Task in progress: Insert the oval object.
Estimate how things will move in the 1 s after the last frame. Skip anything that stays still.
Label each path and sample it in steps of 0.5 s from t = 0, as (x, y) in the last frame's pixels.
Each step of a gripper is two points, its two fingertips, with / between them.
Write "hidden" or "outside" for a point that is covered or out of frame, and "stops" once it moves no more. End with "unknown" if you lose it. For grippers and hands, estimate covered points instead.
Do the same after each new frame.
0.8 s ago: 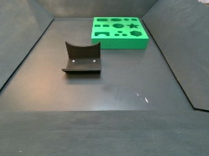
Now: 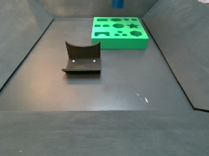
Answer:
blue oval peg: (118, 1) (117, 6) (116, 10)
robot gripper: outside (111, 2)/(124, 2) (109, 8)/(123, 9)

